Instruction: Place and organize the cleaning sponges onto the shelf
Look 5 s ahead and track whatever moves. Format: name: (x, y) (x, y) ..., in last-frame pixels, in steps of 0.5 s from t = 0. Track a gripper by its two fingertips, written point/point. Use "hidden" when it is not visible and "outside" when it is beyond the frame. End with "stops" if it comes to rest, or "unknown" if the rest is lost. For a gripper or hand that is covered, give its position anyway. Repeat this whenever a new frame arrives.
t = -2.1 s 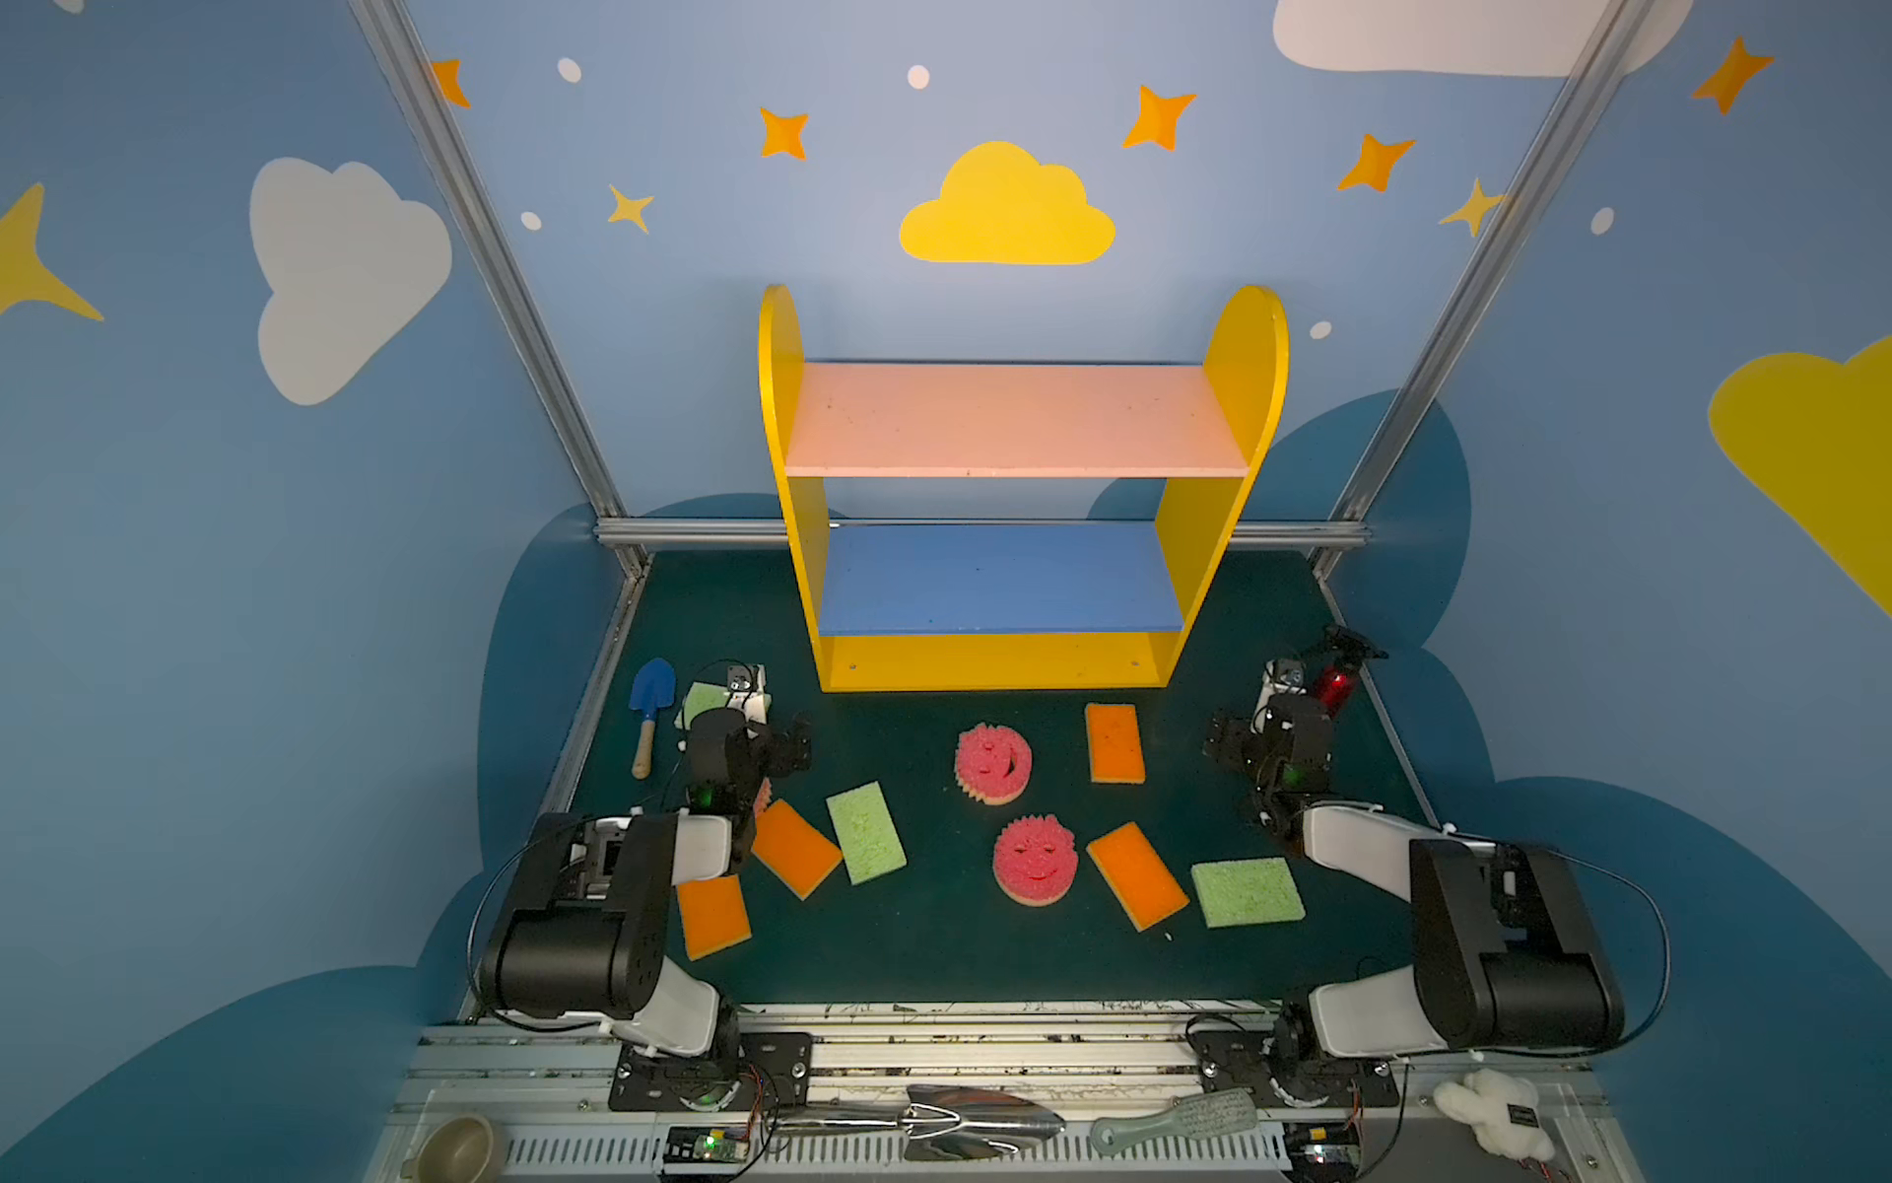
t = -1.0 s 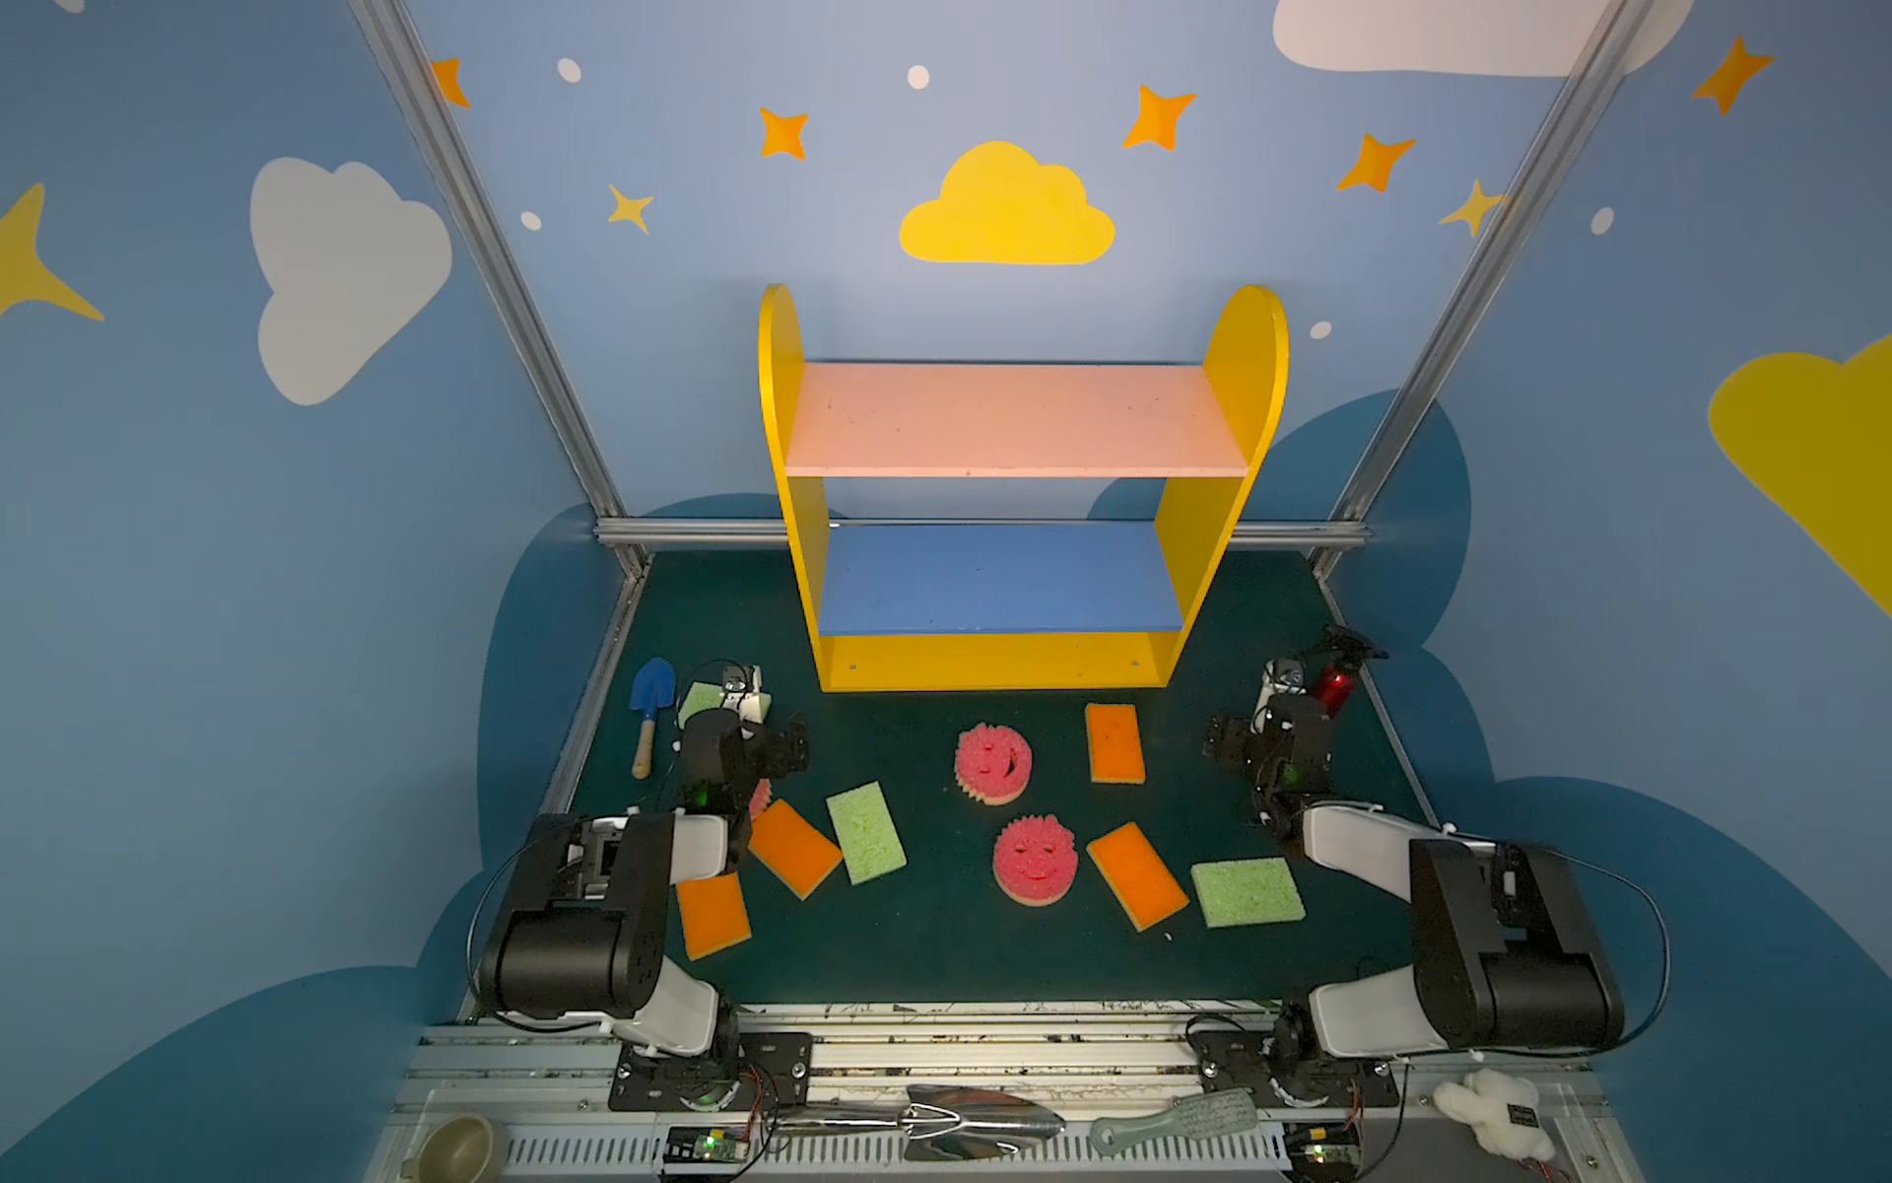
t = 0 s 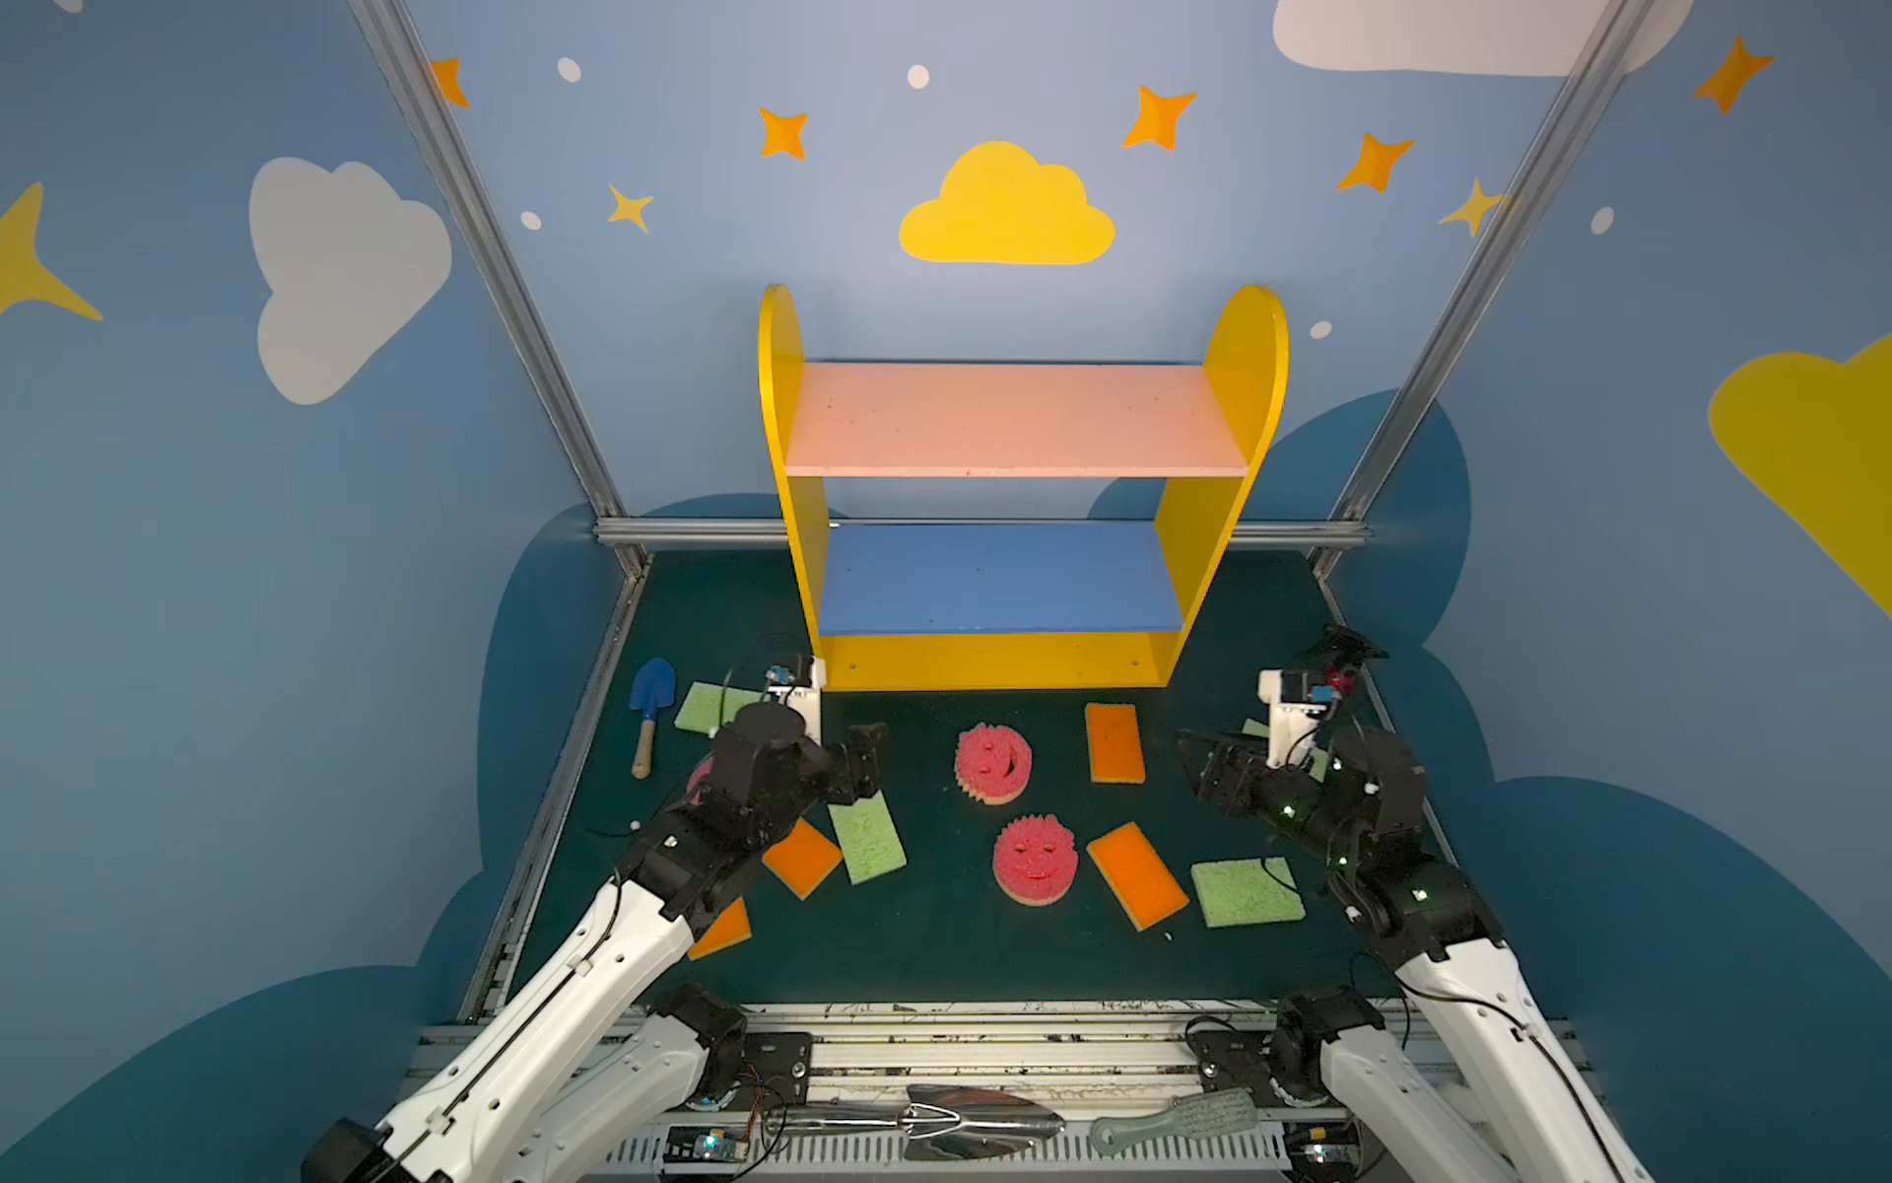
green rectangular sponge: (866, 831) (866, 831) (866, 831) (872, 825) (887, 804) (910, 763) (923, 753) (925, 721) (918, 645) (883, 623) (856, 547)
robot's left gripper: (818, 724)/(881, 726) (828, 845)/(868, 837) (823, 823)/(853, 810) (828, 823)/(853, 813) (858, 800)/(858, 800) (887, 741)/(887, 740) (903, 742)/(903, 742) (894, 743)/(920, 731) (820, 806)/(878, 780) (797, 822)/(858, 797) (796, 823)/(857, 798)
robot's right gripper: (1177, 733)/(1219, 734) (1013, 836)/(1046, 829) (983, 810)/(1010, 808) (991, 795)/(1016, 796) (990, 792)/(1016, 792) (969, 795)/(993, 799) (950, 786)/(964, 790) (953, 783)/(953, 784) (947, 689)/(947, 690) (909, 672)/(909, 672) (883, 581)/(884, 581)

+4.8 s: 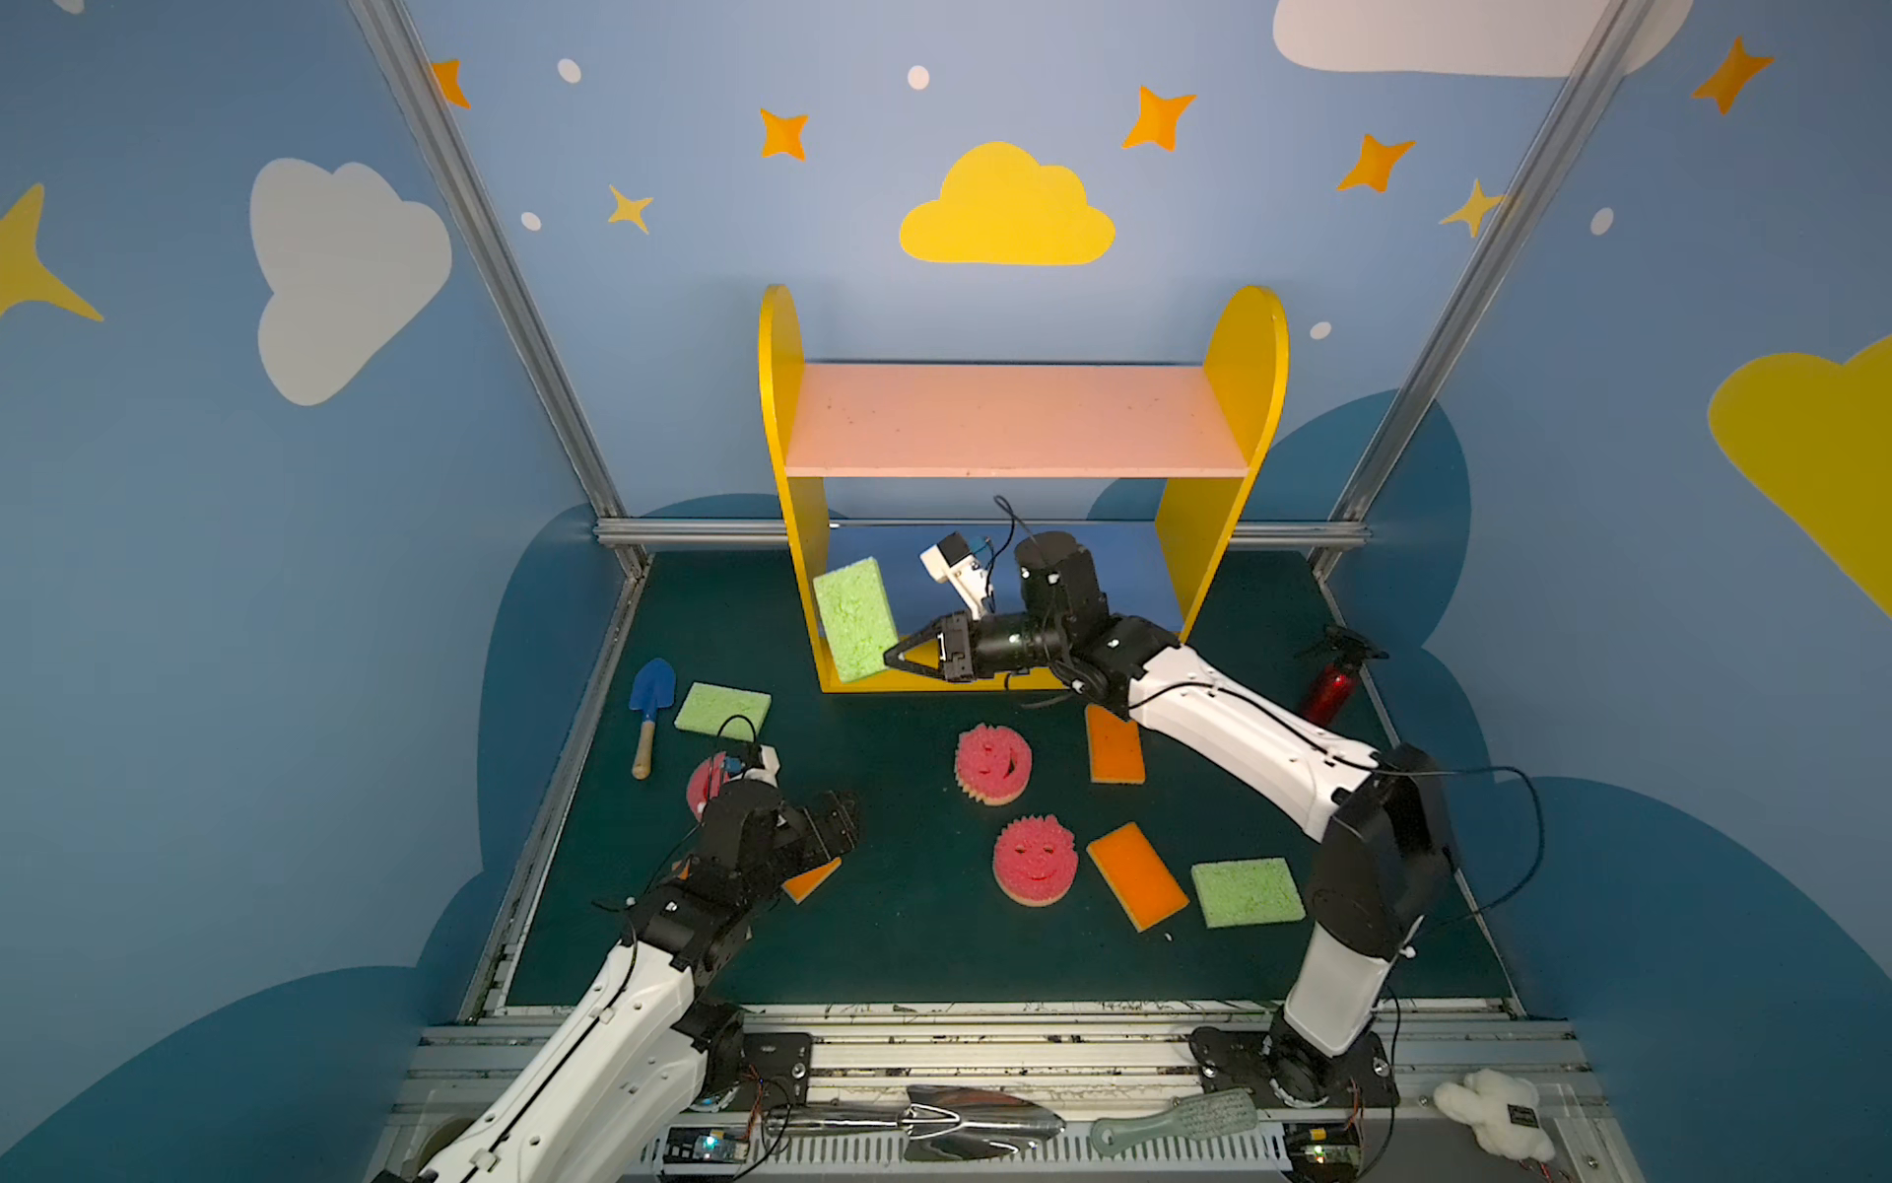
green rectangular sponge: (857, 618) (855, 438) (864, 411) (870, 423) (866, 432) (866, 432) hidden hidden (875, 407) (899, 426) (898, 425)
robot's left gripper: (796, 824)/(857, 799) (800, 803)/(861, 778) (808, 786)/(869, 761) (808, 763)/(869, 739) (795, 652)/(865, 632) (820, 462)/(910, 462) (847, 422)/(938, 439) (827, 448)/(915, 463) (823, 447)/(909, 459) (824, 439)/(908, 451) (840, 444)/(913, 454)
robot's right gripper: (887, 660)/(888, 660) (872, 469)/(872, 469) (889, 440)/(891, 442) (886, 441)/(897, 445) (904, 471)/(926, 474) (1001, 544)/(1033, 536) (1045, 616)/(1083, 608) stops

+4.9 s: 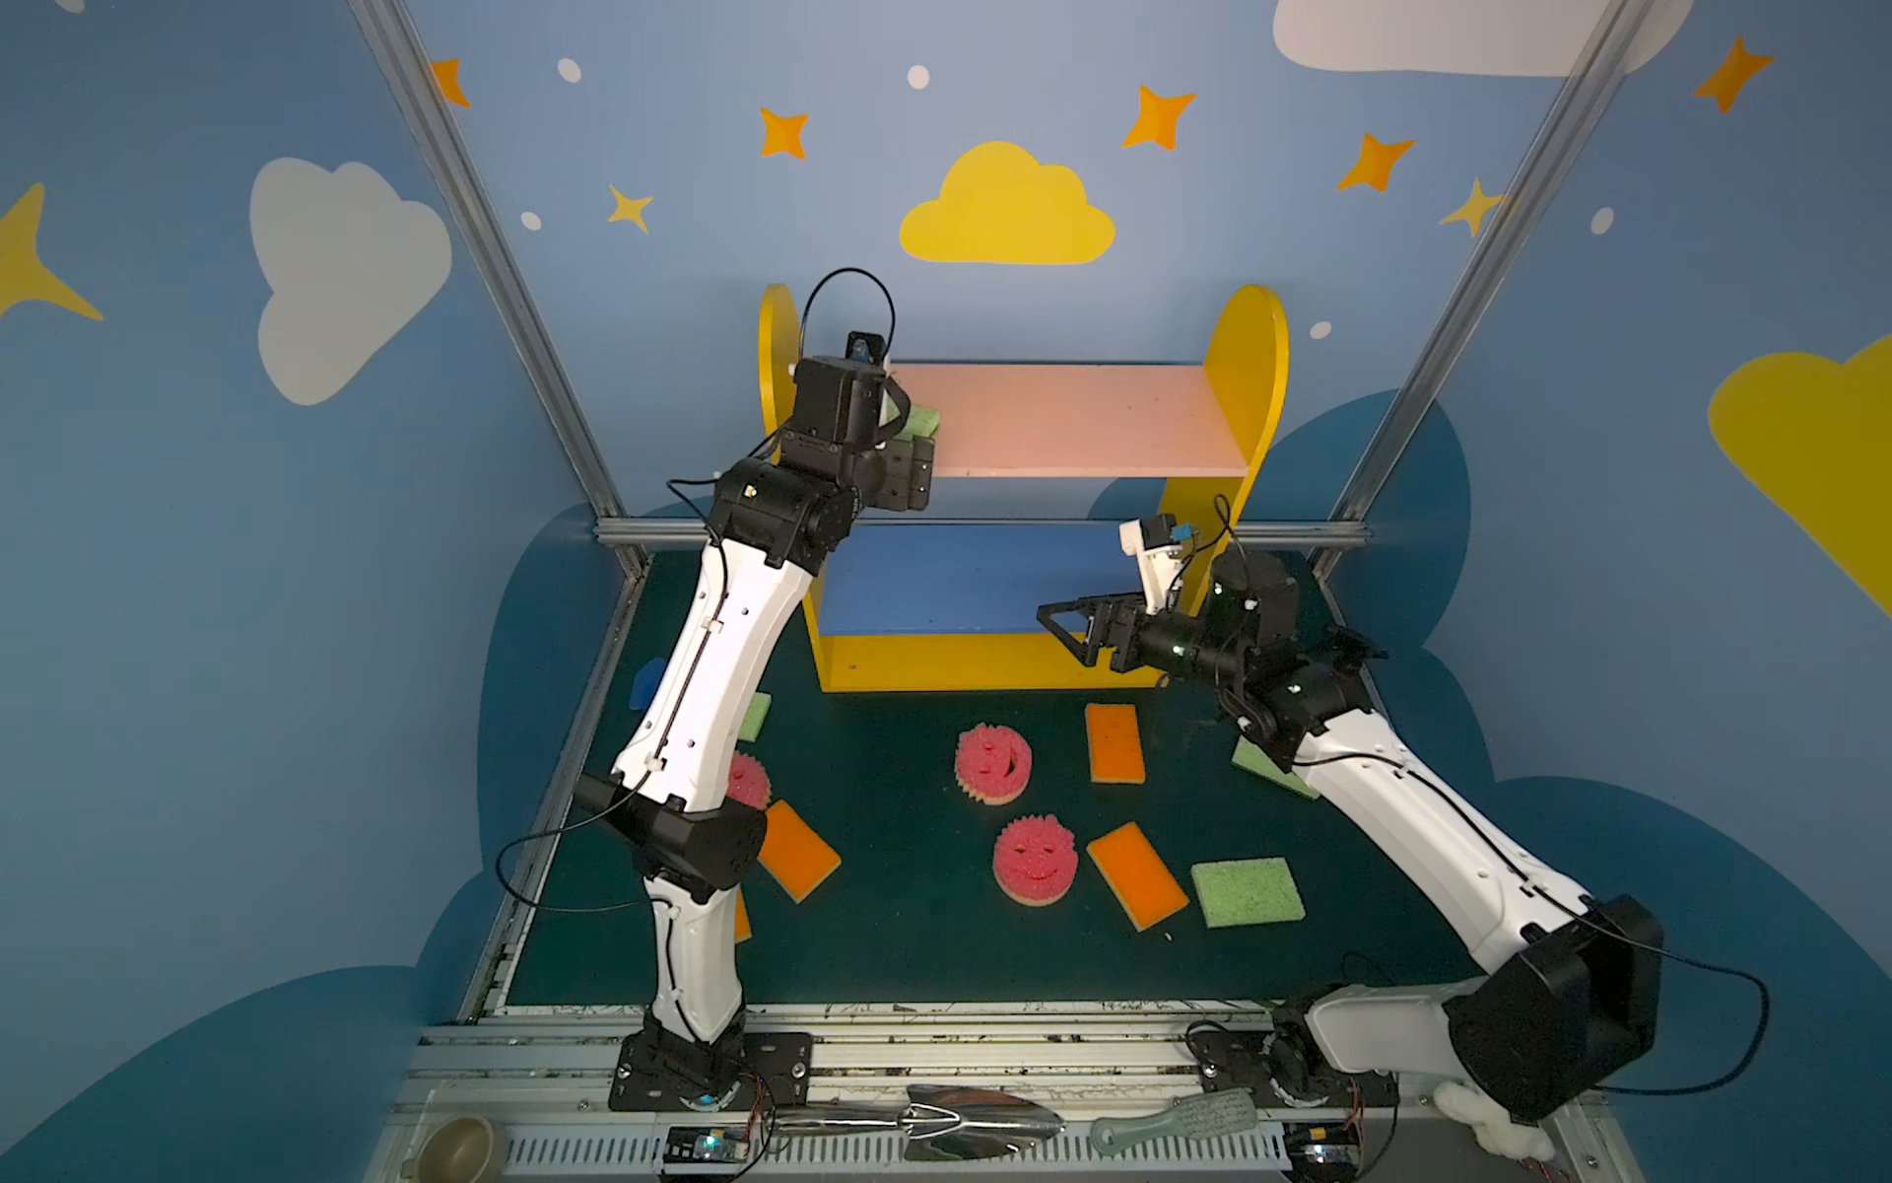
green rectangular sponge: (899, 426) (893, 423) hidden hidden hidden hidden hidden (848, 432) hidden hidden hidden
robot's left gripper: (834, 441)/(913, 452) (848, 442)/(906, 450) (808, 439)/(867, 443) (786, 442)/(874, 444) (807, 450)/(896, 457) (810, 460)/(889, 468) (849, 472)/(849, 472) (832, 435)/(832, 435) (826, 426)/(826, 426) (880, 454)/(880, 454) (869, 441)/(869, 441)

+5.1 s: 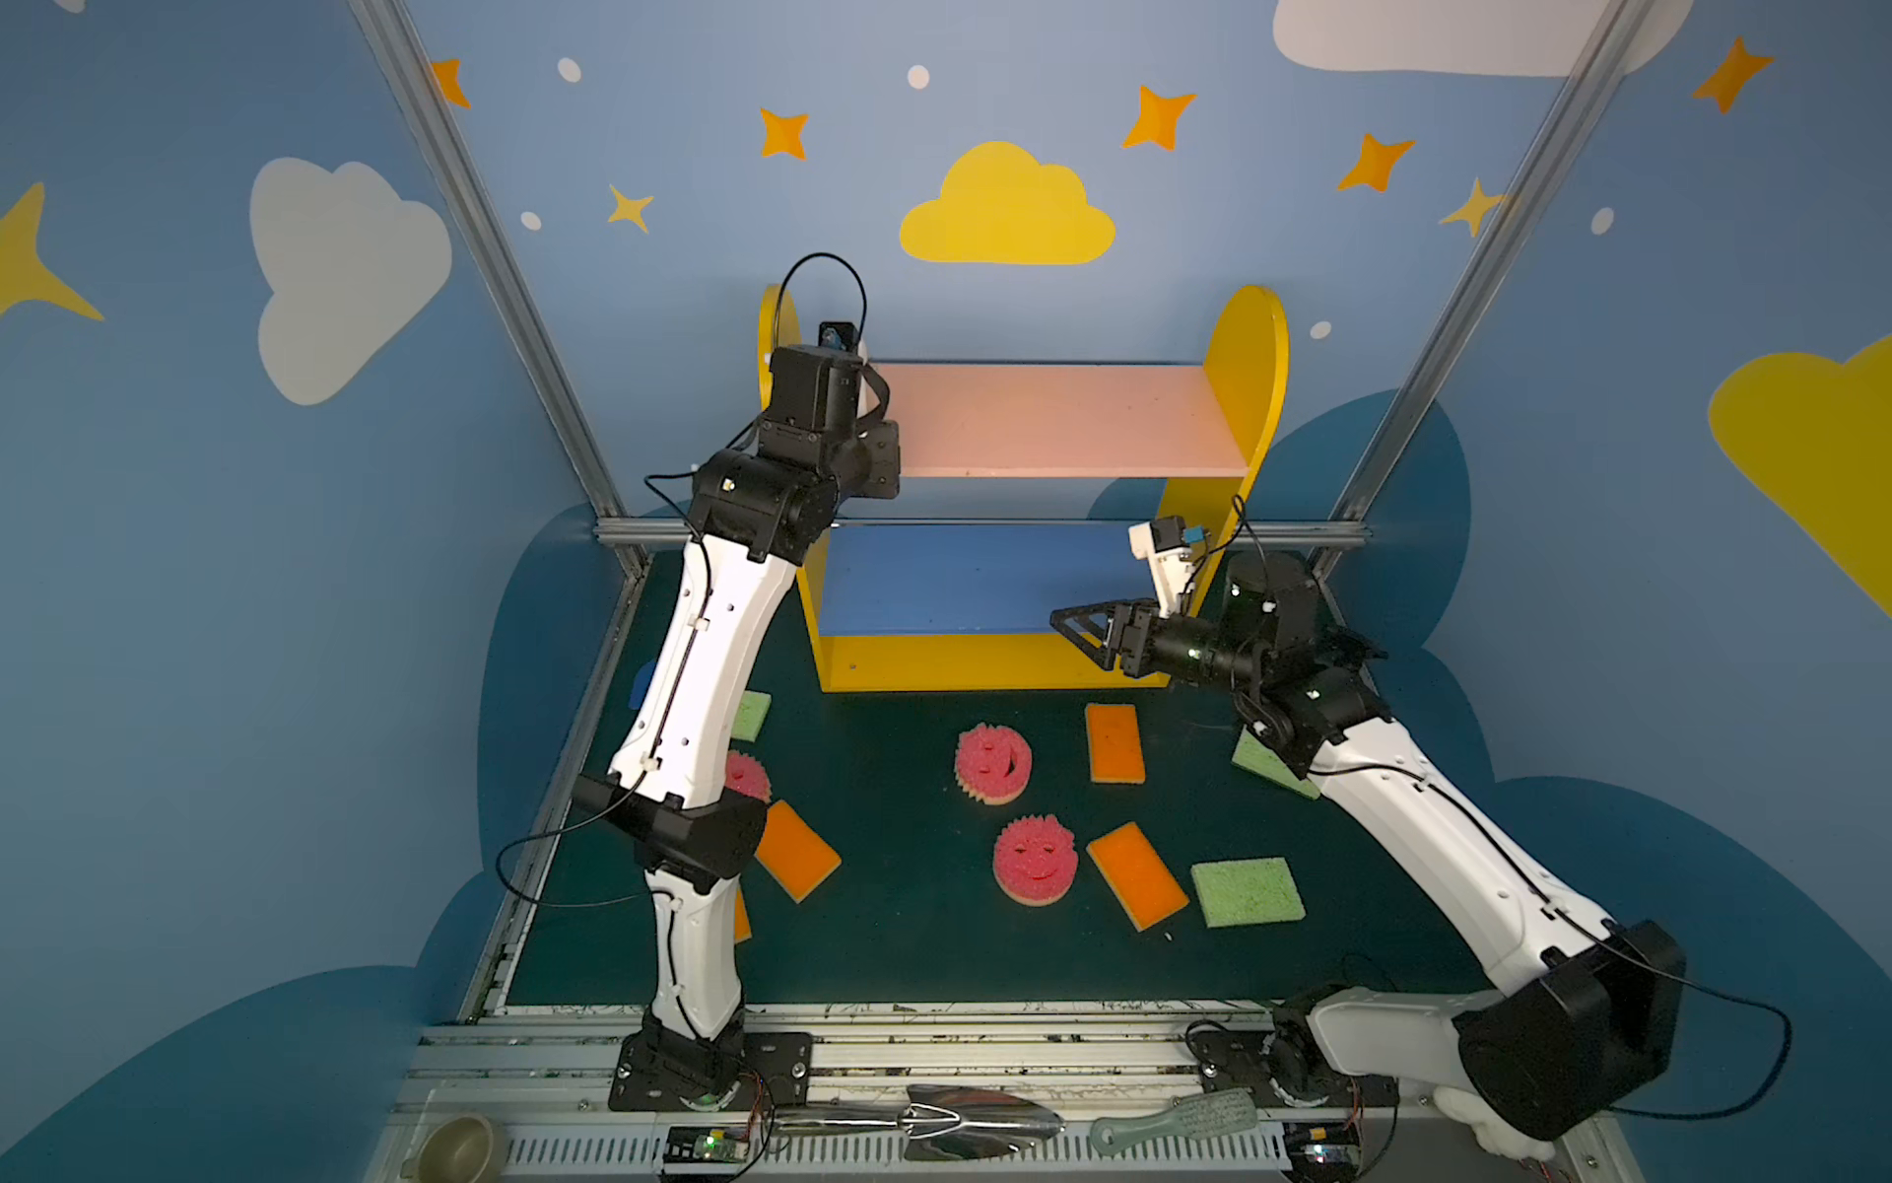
robot's left gripper: (865, 440)/(865, 440) (856, 440)/(856, 440) (821, 446)/(881, 449) (812, 526)/(887, 531) (844, 753)/(901, 754) (798, 826)/(868, 814) (757, 744)/(822, 716) (735, 686)/(781, 674) (743, 704)/(793, 701) (738, 713)/(770, 711) (749, 718)/(749, 718)
robot's right gripper: (1054, 618)/(1075, 614) (1054, 618)/(1075, 614) (1052, 619)/(1081, 614) (1072, 618)/(1103, 610) (1072, 733)/(1107, 732) (1050, 770)/(1088, 771) (1073, 750)/(1111, 760) (1069, 752)/(1103, 762) stops

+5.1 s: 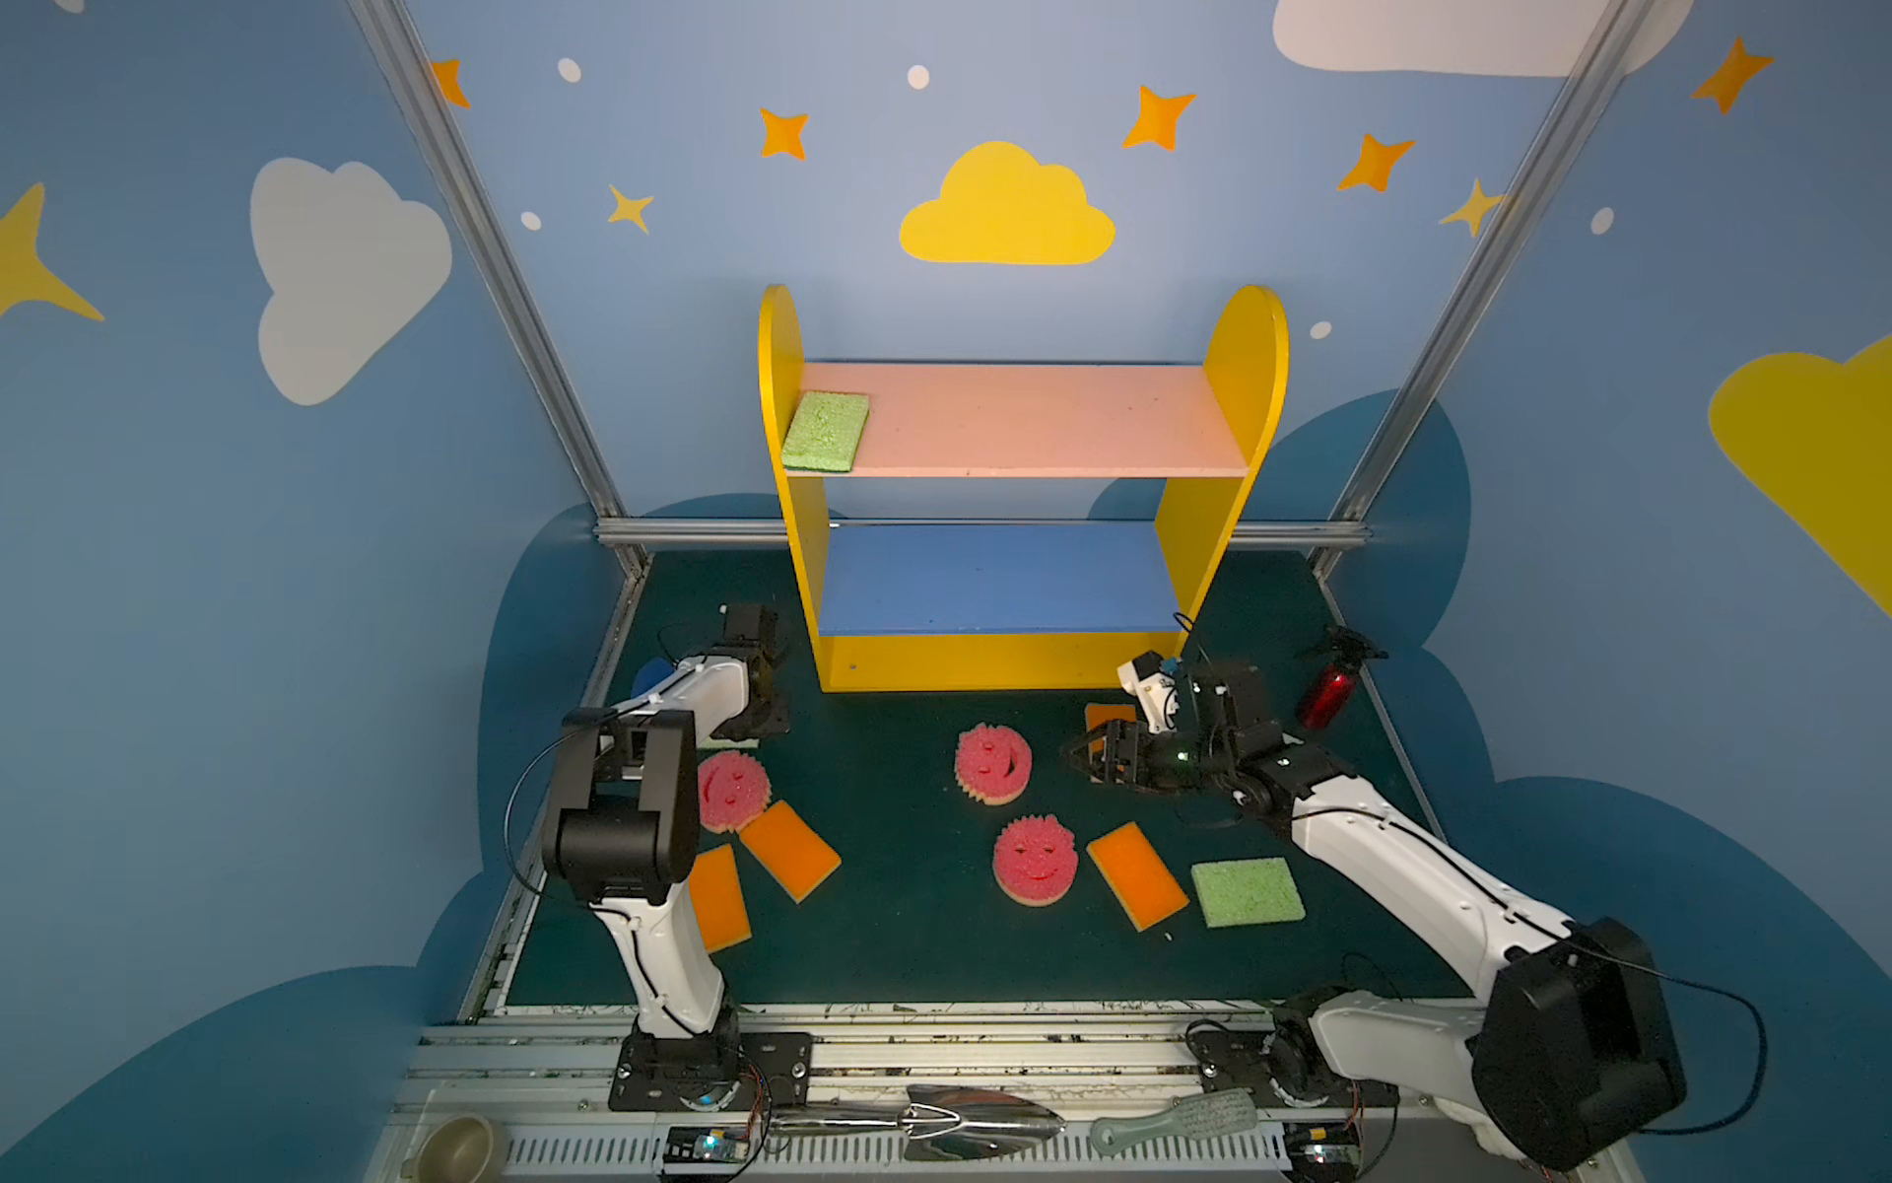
green rectangular sponge: (721, 716) (783, 696) (894, 678) (993, 671) (996, 532) (964, 423) (951, 413) (932, 414) (911, 420) stops
robot's left gripper: (751, 722)/(751, 722) (790, 709)/(790, 709) (931, 726)/(931, 726) (992, 710)/(992, 710) (993, 597)/(994, 597) (962, 487)/(962, 488) (946, 472)/(946, 472) (929, 463)/(929, 463) (904, 469)/(904, 469) (895, 451)/(896, 455) (895, 429)/(901, 462)
robot's right gripper: (1064, 753)/(1093, 759) (1059, 758)/(1086, 764) (1056, 743)/(1073, 754) (1040, 703)/(1052, 715) (1069, 685)/(1081, 694) (1080, 744)/(1093, 753) (1070, 757)/(1085, 766) (1059, 768)/(1076, 777) (1044, 777)/(1061, 787) stops

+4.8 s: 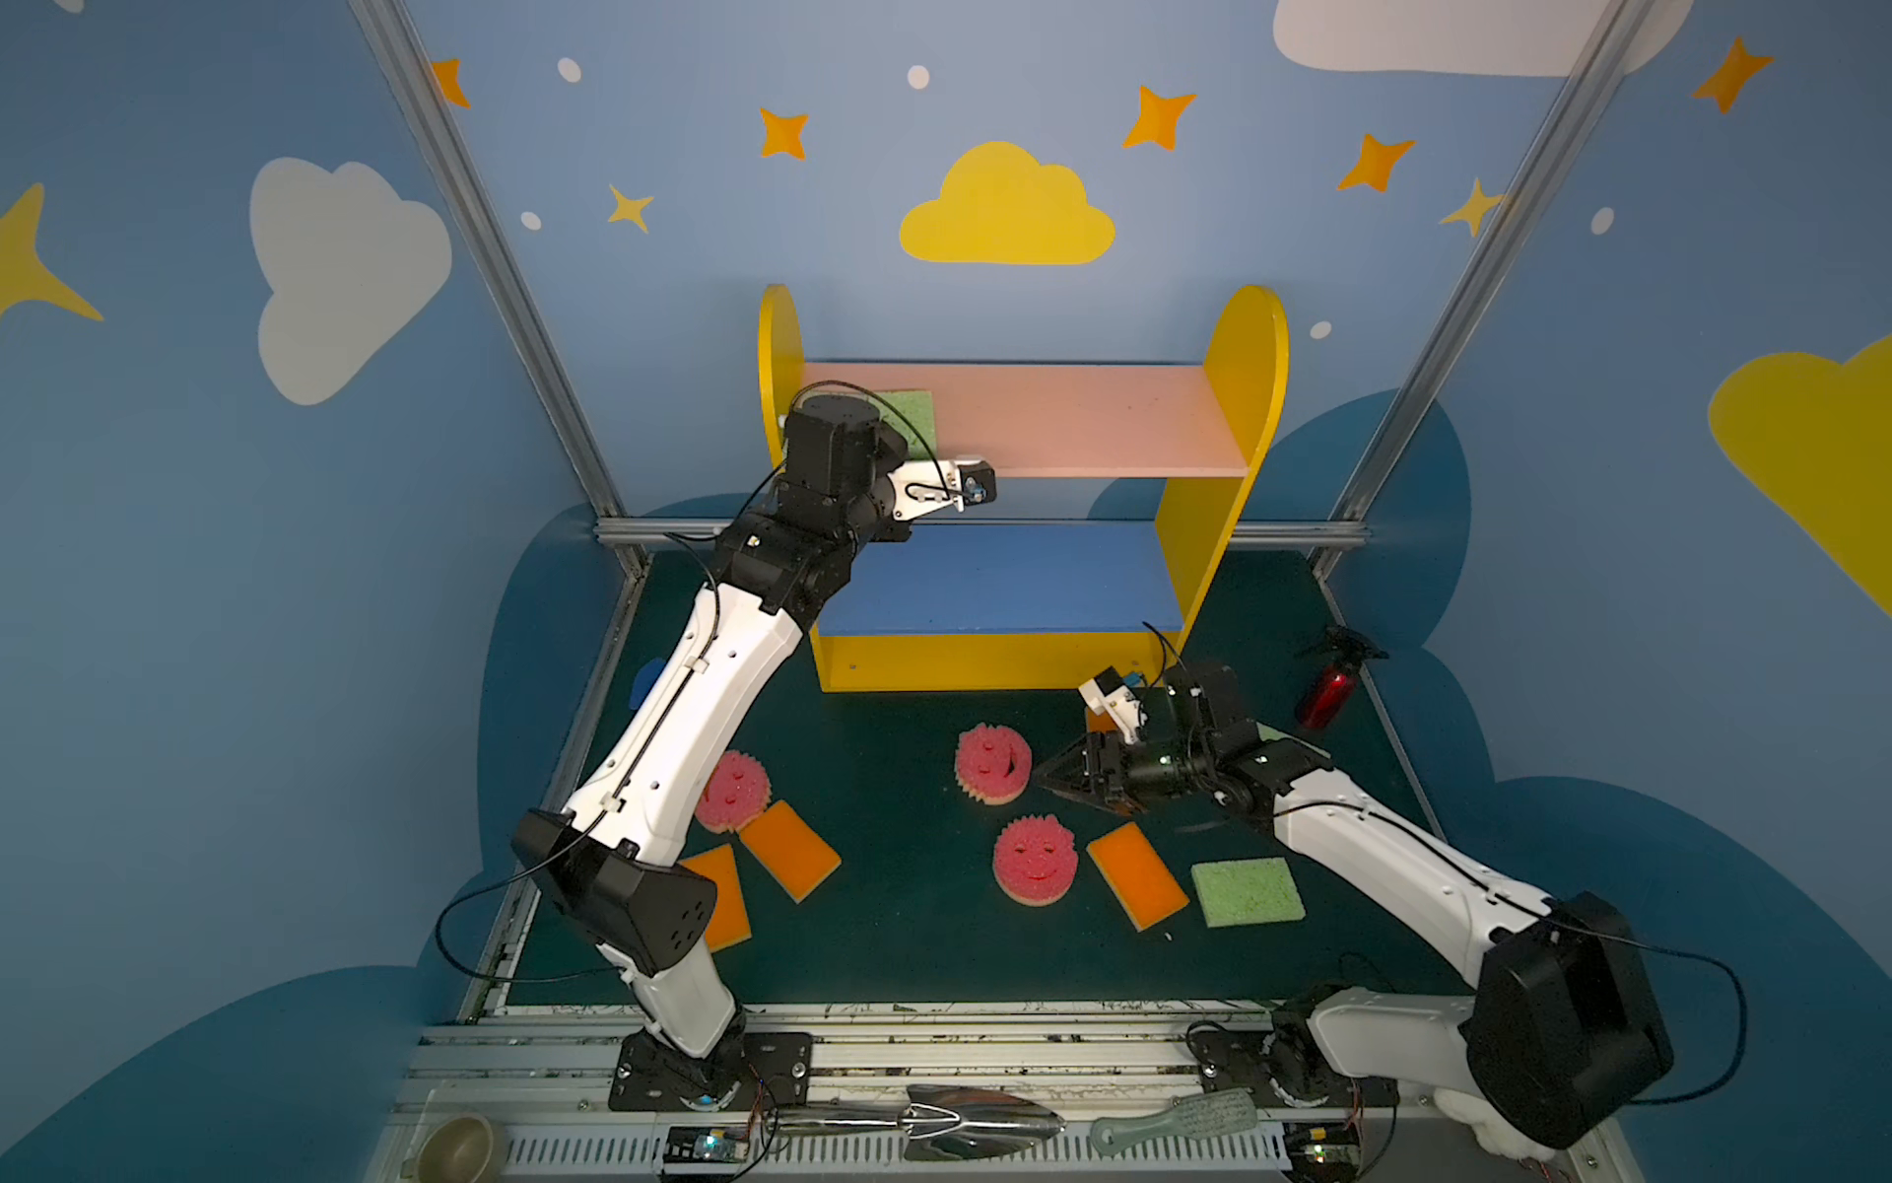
robot's left gripper: (896, 443)/(898, 458) (898, 417)/(907, 474) (854, 381)/(913, 470) (805, 573)/(885, 607) (845, 691)/(916, 717) (866, 716)/(936, 744) (869, 735)/(939, 760) (1007, 752)/(1061, 791) (1163, 800)/(1199, 847) (1199, 842)/(1225, 879) (1206, 858)/(1220, 878)
robot's right gripper: (1036, 778)/(1054, 788) (1036, 778)/(1055, 788) (1042, 739)/(1048, 741) (1020, 532)/(1020, 532) (956, 461)/(956, 461) (929, 476)/(929, 476) (931, 515)/(945, 511) (1113, 625)/(1143, 624) (1268, 682)/(1293, 708) (1304, 692)/(1326, 723) (1308, 689)/(1328, 720)

